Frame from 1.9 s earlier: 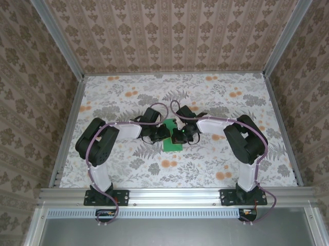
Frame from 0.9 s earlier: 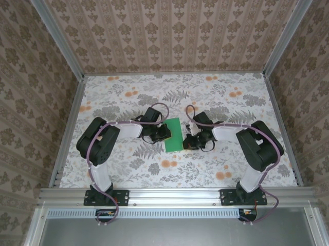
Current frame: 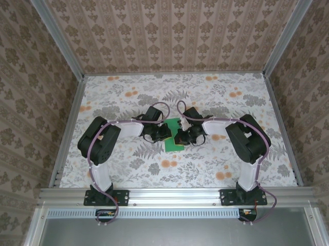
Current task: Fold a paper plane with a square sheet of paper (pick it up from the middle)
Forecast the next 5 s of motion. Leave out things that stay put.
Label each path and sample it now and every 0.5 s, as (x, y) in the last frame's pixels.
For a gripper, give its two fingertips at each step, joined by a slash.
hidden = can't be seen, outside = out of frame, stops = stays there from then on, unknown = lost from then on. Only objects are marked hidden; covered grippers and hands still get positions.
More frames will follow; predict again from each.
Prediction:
robot's left gripper: (169, 137)/(170, 137) (169, 137)/(170, 136) (168, 136)/(171, 135) (166, 134)/(172, 132) (162, 140)/(168, 137) (165, 139)/(171, 136) (166, 138)/(171, 135) (169, 134)/(174, 131) (169, 133)/(176, 130) (170, 135)/(174, 132) (171, 134)/(173, 133)
robot's right gripper: (175, 144)/(176, 144) (184, 147)/(185, 147) (179, 136)/(182, 137) (178, 137)/(182, 138) (178, 137)/(180, 138) (179, 136)/(180, 136) (181, 136)/(181, 136) (181, 136)/(182, 136) (182, 136)/(182, 136) (182, 136)/(182, 136) (181, 130)/(186, 133)

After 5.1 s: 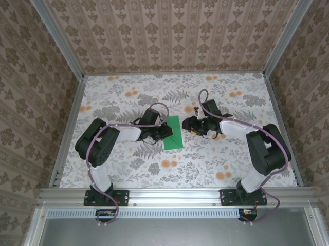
green paper sheet: (172, 133) (162, 116) (141, 115) (149, 122) (158, 123) (161, 129) (161, 130) (168, 134) (174, 137) stops
robot's left gripper: (171, 134)/(172, 134) (160, 118)/(161, 118) (147, 120)/(148, 121) (156, 128)/(159, 130) (163, 128)/(175, 133) (132, 122)/(149, 118) (113, 135)/(128, 125) (118, 134)/(131, 124) (145, 130)/(153, 127) (171, 129)/(173, 129) (170, 134)/(172, 133)
robot's right gripper: (182, 127)/(188, 130) (193, 120)/(206, 125) (201, 120)/(216, 125) (207, 120)/(222, 127) (208, 121)/(223, 129) (180, 123)/(192, 126) (148, 132)/(158, 133) (151, 141)/(160, 139) (171, 147)/(180, 146) (185, 143)/(193, 146) (183, 145)/(191, 148)

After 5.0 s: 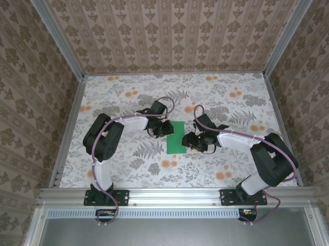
robot's right gripper: (183, 145)/(191, 148) (180, 147)/(187, 150) (180, 148)/(185, 151) (182, 147)/(182, 147) (180, 142)/(180, 142) (182, 145)/(182, 145) (175, 139)/(175, 139) (173, 139)/(173, 139) stops

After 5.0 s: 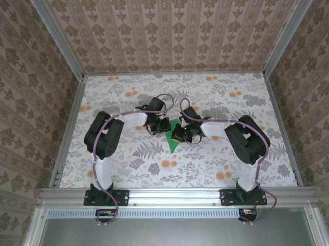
robot's left gripper: (167, 131)/(169, 131) (168, 131)/(169, 131) (168, 131)/(169, 131) (165, 130)/(167, 130) (159, 131)/(161, 130) (166, 133)/(167, 133) (169, 138)/(169, 138) stops
robot's right gripper: (172, 139)/(172, 139) (171, 140)/(172, 140) (171, 140)/(172, 141) (169, 139)/(173, 141) (168, 139)/(173, 141) (172, 141)/(172, 141) (172, 141)/(172, 141) (173, 141)/(173, 141) (171, 149)/(172, 149) stops

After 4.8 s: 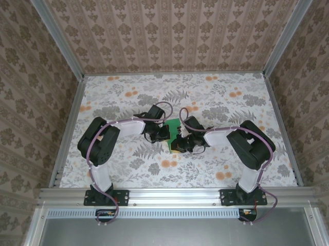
robot's right gripper: (170, 150)/(171, 150) (170, 149)/(170, 149) (169, 148)/(170, 148) (169, 147)/(170, 147) (174, 140)/(175, 141) (174, 135)/(175, 135) (177, 136)/(178, 136) (176, 135)/(177, 135) (177, 134)/(178, 135) (174, 123)/(176, 124) (174, 127)/(176, 127)

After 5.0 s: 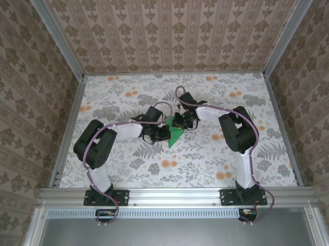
robot's right gripper: (174, 127)/(176, 127) (174, 126)/(176, 127) (174, 126)/(176, 127) (177, 127)/(179, 127) (175, 136)/(175, 136) (176, 137)/(176, 137) (178, 135)/(178, 135) (186, 128)/(187, 129) (178, 132)/(178, 132) (178, 135)/(179, 135) (179, 135)/(179, 135)

